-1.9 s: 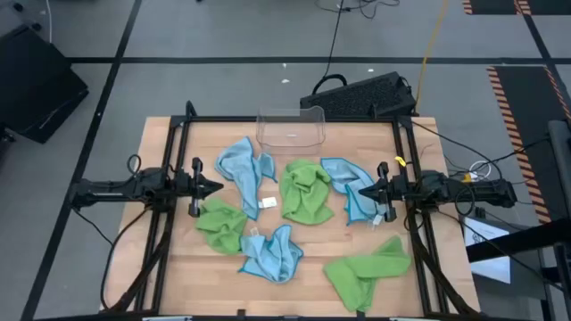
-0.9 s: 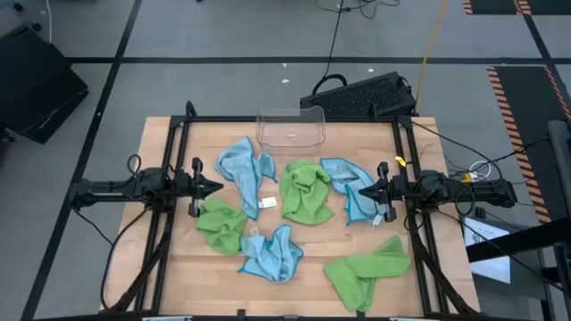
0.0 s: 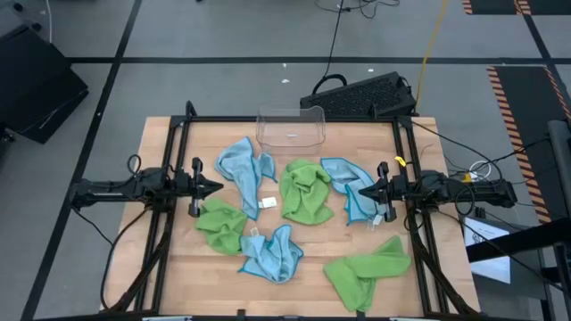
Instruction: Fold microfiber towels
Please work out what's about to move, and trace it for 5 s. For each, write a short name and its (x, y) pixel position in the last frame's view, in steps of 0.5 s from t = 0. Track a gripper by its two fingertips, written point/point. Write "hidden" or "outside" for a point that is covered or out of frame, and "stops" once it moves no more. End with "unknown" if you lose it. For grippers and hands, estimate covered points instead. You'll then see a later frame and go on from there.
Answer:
robot's left gripper: (224, 187)/(224, 188) (224, 187)/(224, 188) (224, 187)/(224, 188) (224, 187)/(224, 188) (224, 187)/(224, 188) (224, 187)/(224, 188) (224, 186)/(224, 187) (224, 183)/(224, 185) (215, 177)/(215, 178) (219, 167)/(218, 168) (248, 201)/(248, 202)
robot's right gripper: (357, 194)/(357, 194) (357, 194)/(357, 194) (357, 194)/(357, 194) (357, 194)/(357, 194) (363, 184)/(363, 184) (350, 173)/(350, 173) (332, 196)/(332, 196) (335, 234)/(335, 234) (342, 263)/(342, 263) (340, 284)/(341, 282) (347, 301)/(352, 296)

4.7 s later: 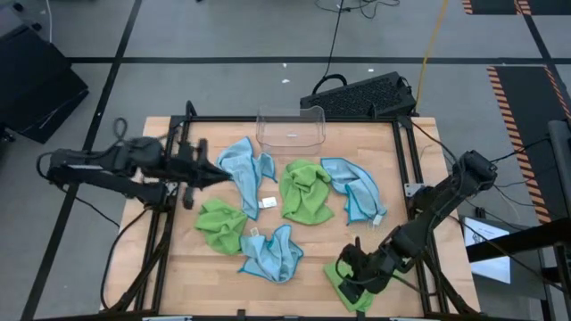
green microfiber towel: (366, 271) (366, 271) (366, 271) (364, 272) (360, 273) (356, 267) (348, 272) (345, 261) (343, 259) (341, 256) (339, 255)
robot's left gripper: (233, 178)/(233, 179) (256, 216)/(256, 217) (273, 240)/(273, 242) (278, 244)/(278, 246) (278, 244)/(278, 245) (281, 243)/(281, 245) (307, 246)/(306, 260) (320, 233)/(320, 250) (321, 222)/(322, 234) (318, 220)/(321, 236) (320, 228)/(320, 228)
robot's right gripper: (342, 294)/(345, 291) (349, 310)/(354, 304) (352, 313)/(356, 304) (347, 313)/(346, 302) (342, 296)/(342, 295) (334, 289)/(334, 289) (328, 262)/(328, 262) (325, 236)/(325, 236) (324, 234)/(324, 234) (321, 226)/(321, 226) (326, 233)/(326, 231)

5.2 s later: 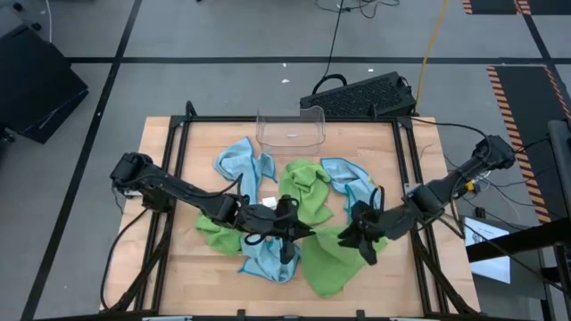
robot's left gripper: (316, 232)/(316, 232) (305, 246)/(305, 246) (298, 255)/(298, 255) (294, 251)/(294, 251) (294, 251)/(294, 251) (294, 250)/(294, 251) (295, 247)/(295, 248) (295, 243)/(295, 243) stops
robot's right gripper: (340, 246)/(341, 239) (354, 256)/(358, 249) (341, 254)/(344, 248) (350, 294)/(349, 287) (346, 299)/(344, 289) (335, 308)/(333, 297) (333, 299)/(332, 290) (334, 297)/(333, 297) (334, 301)/(334, 296) (329, 303)/(329, 292) (329, 291)/(329, 291)

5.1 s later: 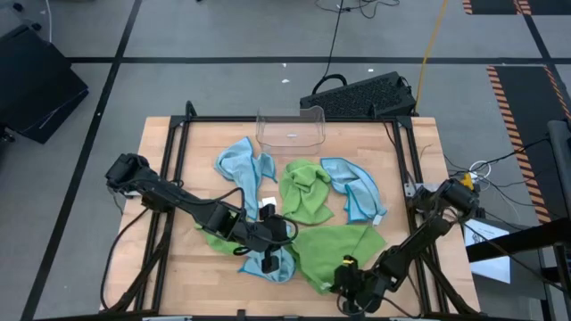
green microfiber towel: (336, 257) (332, 258) (337, 232) (348, 178) (344, 210) (342, 251) (345, 268) (344, 267) (342, 263) (341, 258) (340, 255)
robot's left gripper: (292, 241)/(292, 242) (300, 261)/(300, 261) (316, 229)/(316, 229) (321, 160)/(321, 160) (311, 220)/(311, 221) (317, 290)/(318, 291) (313, 314)/(313, 315) (310, 317)/(310, 317) (313, 284)/(313, 285) (319, 253)/(319, 253) (312, 243)/(312, 243)
robot's right gripper: (330, 292)/(330, 292) (338, 258)/(338, 258) (356, 185)/(356, 185) (384, 142)/(384, 142) (384, 229)/(384, 229) (397, 296)/(397, 296) (411, 319)/(411, 319) outside (386, 278)/(386, 278) (382, 246)/(382, 246) (378, 235)/(378, 235)

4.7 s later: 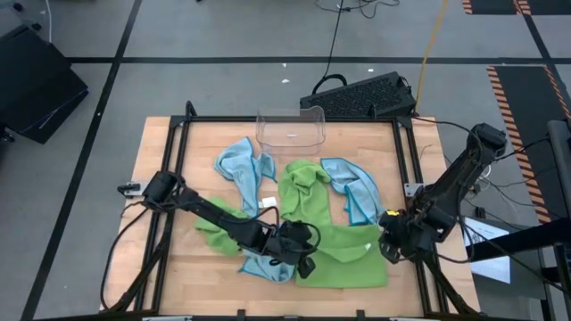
robot's left gripper: (317, 249)/(317, 249) (312, 239)/(312, 240) (306, 236)/(306, 236) (307, 231)/(307, 232) (306, 227)/(308, 230) (312, 234)/(316, 239) (321, 231)/(323, 235) (319, 227)/(319, 227) (328, 237)/(328, 237) (313, 235)/(313, 235) (311, 234)/(311, 234)
robot's right gripper: (379, 241)/(379, 241) (379, 234)/(379, 234) (378, 231)/(378, 231) (380, 226)/(380, 226) (379, 222)/(382, 218) (378, 231)/(383, 226) (356, 236)/(357, 234) (347, 230)/(347, 230) (344, 237)/(344, 237) (355, 228)/(355, 228) (353, 224)/(353, 224)

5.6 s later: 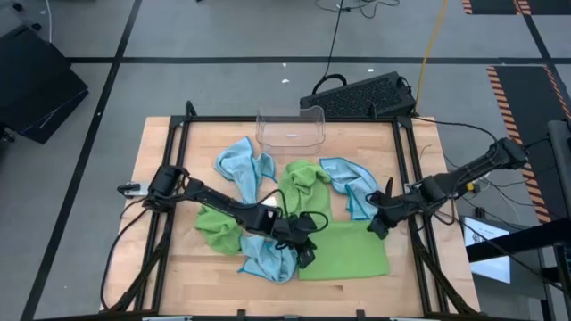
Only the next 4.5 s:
robot's left gripper: (316, 249)/(316, 249) (310, 271)/(311, 271) (315, 278)/(315, 278) (310, 280)/(310, 287) (304, 271)/(300, 289) (303, 270)/(301, 279) (311, 280)/(310, 281) (317, 288)/(317, 289) (318, 285)/(318, 285) (322, 284)/(322, 284)
robot's right gripper: (368, 230)/(368, 230) (385, 254)/(385, 254) (388, 283)/(389, 279) (375, 287)/(375, 280) (353, 266)/(354, 262) (351, 263)/(352, 260) (337, 280)/(336, 275) (327, 299)/(326, 288) (323, 291)/(323, 276) (320, 284)/(319, 274)

